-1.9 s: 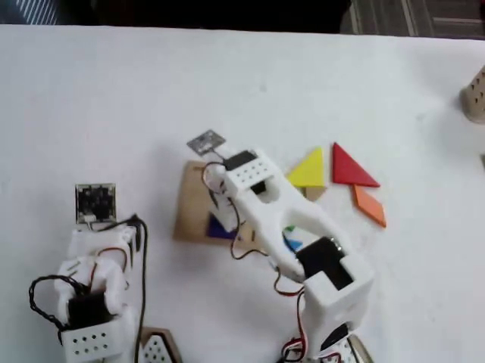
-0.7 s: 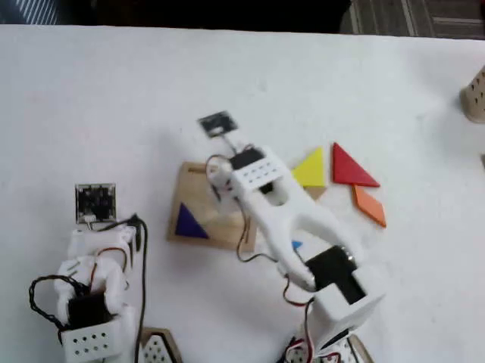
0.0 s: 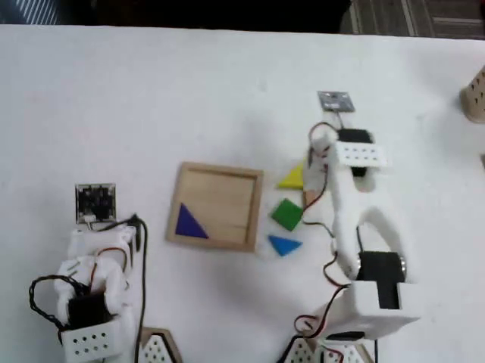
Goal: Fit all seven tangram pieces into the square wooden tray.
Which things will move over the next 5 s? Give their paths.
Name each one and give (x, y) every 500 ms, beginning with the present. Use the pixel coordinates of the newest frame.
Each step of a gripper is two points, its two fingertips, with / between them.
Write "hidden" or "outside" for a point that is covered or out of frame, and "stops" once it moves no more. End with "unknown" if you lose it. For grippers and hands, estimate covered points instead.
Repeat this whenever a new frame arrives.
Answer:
orange parallelogram: hidden (369, 206) (369, 206) (369, 206) hidden hidden (380, 211) (390, 214) (318, 207) (237, 220) (221, 217)
right gripper: (318, 191)/(333, 191) (352, 197)/(367, 200) (358, 201)/(377, 206) (365, 209)/(390, 206) (366, 215)/(390, 194) (368, 216)/(386, 196) (374, 214)/(387, 204) (380, 207)/(397, 210) (308, 197)/(325, 197) (223, 220)/(235, 208) (207, 221)/(217, 206)

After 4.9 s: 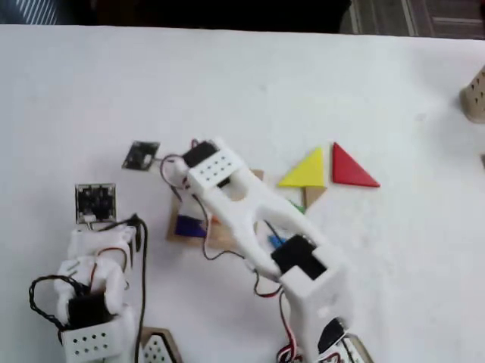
square wooden tray: (215, 206) (215, 206) (215, 206) (215, 206) (217, 206) (219, 206) (220, 206) (221, 210) (223, 216) stops
orange parallelogram: (221, 217) (221, 218) (220, 198) (224, 192) (228, 194) (232, 195) (235, 200) (233, 216) (230, 231) hidden hidden
right gripper: (207, 222)/(216, 206) (207, 218)/(219, 205) (209, 197)/(224, 188) (214, 185)/(231, 185) (222, 181)/(239, 183) (229, 178)/(247, 180) (237, 181)/(254, 184) (242, 201)/(258, 202) (233, 231)/(249, 226) (220, 243)/(236, 231) (228, 225)/(241, 216)

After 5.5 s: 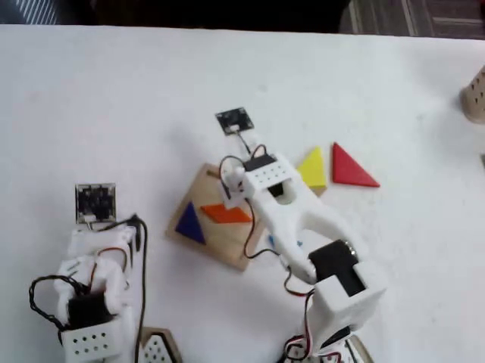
orange parallelogram: (226, 214) (223, 218) (220, 223) (217, 227) (217, 232) (216, 232) (221, 241) stops
right gripper: (236, 207)/(246, 201) (230, 213)/(240, 207) (224, 218)/(233, 213) (217, 224)/(227, 219) (217, 228)/(226, 223) (214, 226)/(223, 221) (215, 238)/(224, 232) (215, 241)/(224, 235) (215, 244)/(224, 238) (261, 215)/(272, 211) (291, 198)/(306, 196)

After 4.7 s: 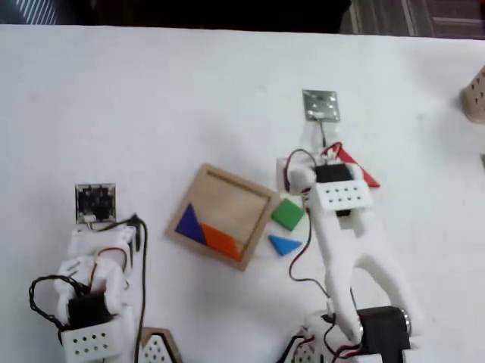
right gripper: (293, 194)/(304, 193) (290, 201)/(307, 198) (288, 207)/(309, 202) (290, 207)/(314, 203) (294, 205)/(320, 201) (297, 203)/(325, 200) (299, 195)/(326, 193) (302, 191)/(324, 190) (306, 190)/(324, 190) (306, 190)/(324, 189) (268, 194)/(286, 189)

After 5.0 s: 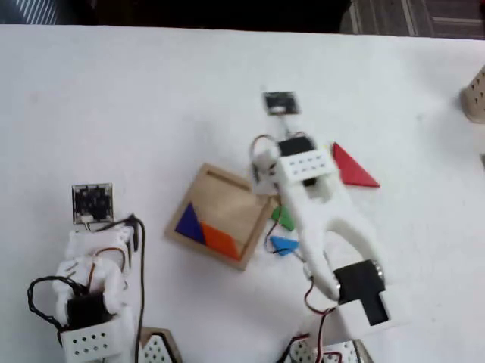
left gripper: (100, 216)/(133, 215) (100, 216)/(133, 215) (100, 216)/(133, 215) (100, 216)/(133, 215) (131, 196)/(163, 198) (151, 181)/(182, 184) (152, 173)/(184, 177) (153, 165)/(186, 169) (182, 179)/(212, 186) (212, 193)/(239, 203) (218, 200)/(240, 212)
right gripper: (268, 194)/(286, 189) (226, 209)/(242, 200) (223, 211)/(240, 201) (220, 213)/(239, 201) (291, 200)/(309, 198) (336, 199)/(354, 202) (343, 214)/(360, 218) (350, 229)/(367, 234) (353, 236)/(369, 241) (356, 242)/(372, 247) (356, 244)/(372, 249)

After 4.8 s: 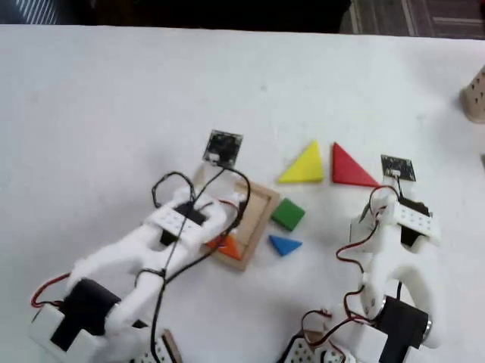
left gripper: (217, 196)/(244, 206) (220, 206)/(235, 222) (217, 206)/(229, 219) (211, 206)/(223, 217) (205, 206)/(217, 216) (212, 197)/(226, 205) (214, 202)/(227, 211) (216, 207)/(228, 218) (219, 207)/(231, 218) (223, 206)/(233, 219) (215, 208)/(226, 221)

